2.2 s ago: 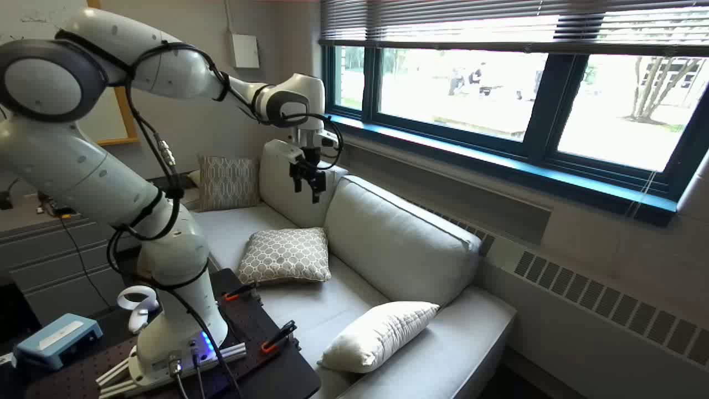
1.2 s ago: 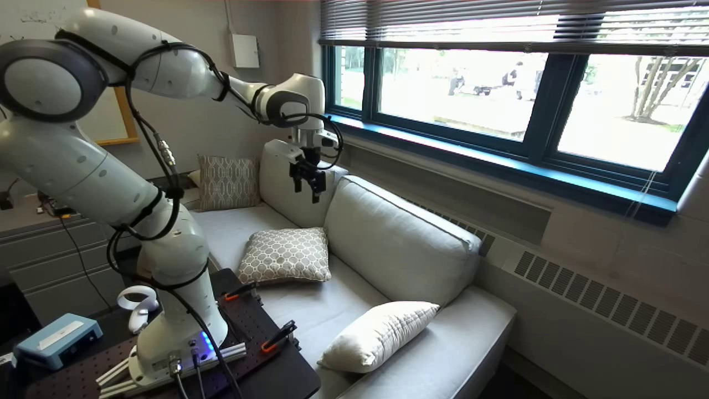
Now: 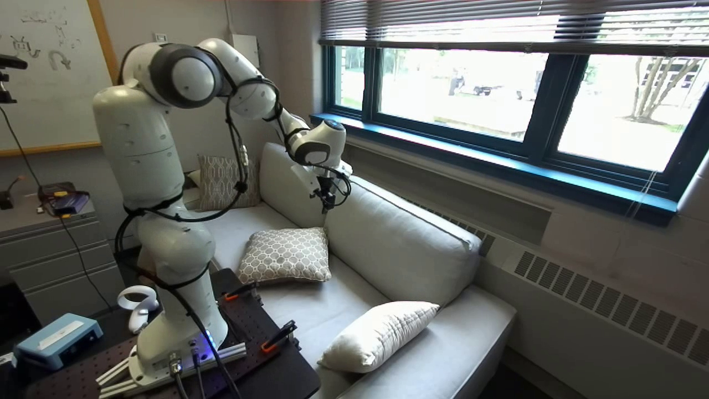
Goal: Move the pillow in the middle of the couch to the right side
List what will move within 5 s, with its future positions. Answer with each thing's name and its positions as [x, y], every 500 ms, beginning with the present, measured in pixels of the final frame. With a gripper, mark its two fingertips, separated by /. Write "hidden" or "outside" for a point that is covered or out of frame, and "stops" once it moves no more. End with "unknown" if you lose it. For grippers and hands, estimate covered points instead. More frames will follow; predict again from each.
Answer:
gripper: [325, 212]/[314, 198] [325, 220]/[314, 206] [338, 223]/[327, 210] [351, 240]/[342, 226] [353, 255]/[345, 240] [343, 266]/[336, 250] [329, 268]/[323, 252] [332, 268]/[325, 252] [324, 279]/[317, 264] [322, 287]/[319, 271] [327, 281]/[329, 265]

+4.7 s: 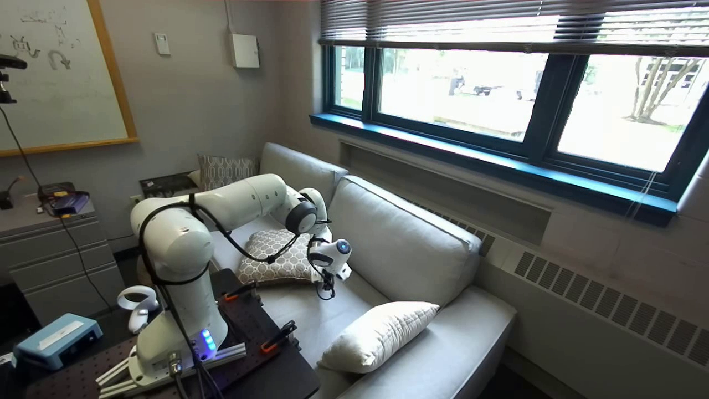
gripper: [325, 286]/[324, 270] [327, 275]/[329, 258] [322, 271]/[324, 255] [320, 283]/[319, 266] [314, 283]/[312, 266] [310, 277]/[307, 260] [312, 276]/[307, 262] [310, 273]/[308, 268] [307, 269]/[307, 267] [305, 261]/[304, 260] [304, 259]/[303, 258]

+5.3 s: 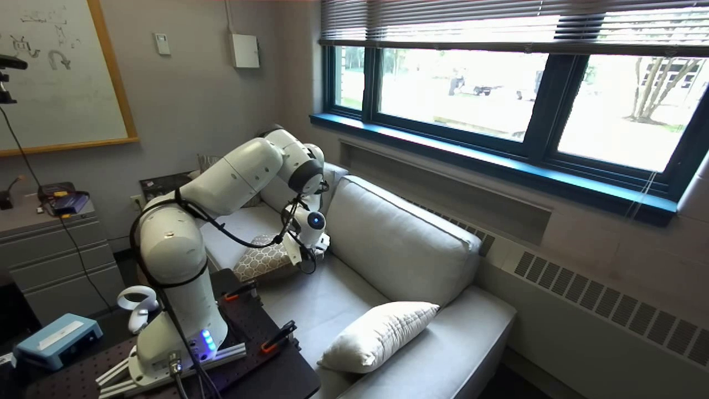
gripper: [302, 254]/[301, 252] [323, 254]/[323, 253] [309, 281]/[306, 274] [307, 277]/[296, 262] [335, 269]/[324, 253] [339, 271]/[330, 255] [338, 276]/[328, 261] [340, 283]/[331, 268] [321, 291]/[314, 275] [313, 283]/[306, 266] [311, 279]/[306, 267]

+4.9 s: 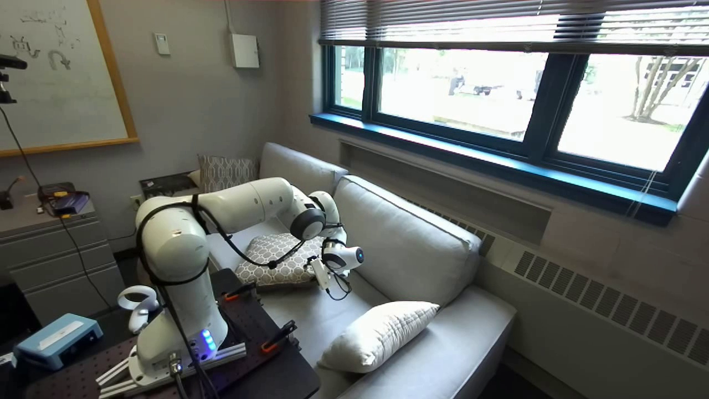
gray patterned pillow: [282, 260] [282, 260] [281, 260] [279, 260] [277, 264] [285, 273] [302, 289] [319, 305] stops
gripper: [312, 279]/[306, 266] [310, 276]/[308, 271] [306, 270]/[305, 268] [309, 264]/[307, 262] [304, 257]/[303, 256] [306, 261]/[305, 259] [322, 280]/[321, 277] [315, 298]/[314, 295] [330, 287]/[330, 284] [307, 257]/[299, 245] [269, 241]/[253, 226]

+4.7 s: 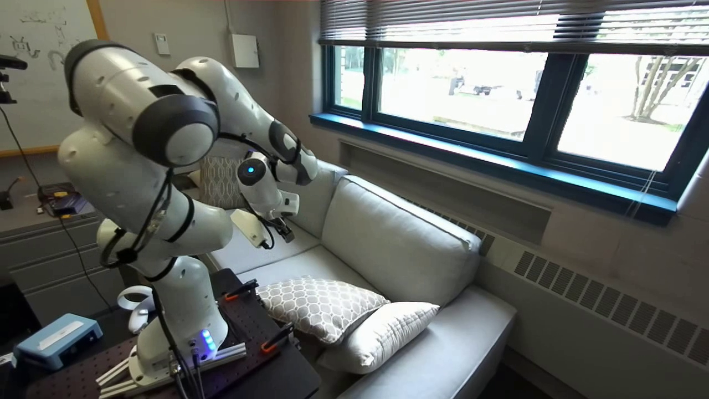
gripper: [289, 240]/[276, 227] [265, 253]/[250, 238] [267, 263]/[253, 248] [268, 262]/[254, 248] [305, 278]/[295, 261] [332, 290]/[324, 272] [335, 294]/[325, 276] [328, 322]/[318, 304] [320, 350]/[313, 335] [321, 334]/[319, 329] [326, 292]/[325, 292]

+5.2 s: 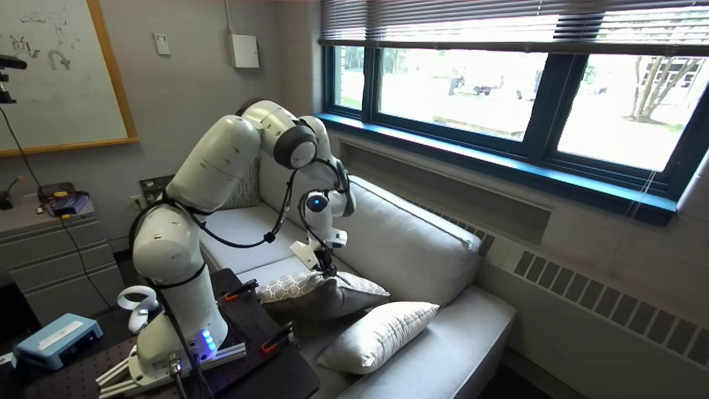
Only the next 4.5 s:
gray patterned pillow: [322, 295] [327, 305] [327, 304] [327, 304] [327, 304] [327, 304] [327, 304] [326, 301] [330, 287] [336, 272]
gripper: [327, 275]/[326, 274] [345, 254]/[344, 254] [365, 243]/[363, 242] [369, 281]/[359, 274] [351, 344]/[341, 323] [331, 351]/[326, 326] [334, 334]/[332, 322] [339, 309]/[339, 308] [343, 280]/[342, 279] [361, 255]/[361, 254]

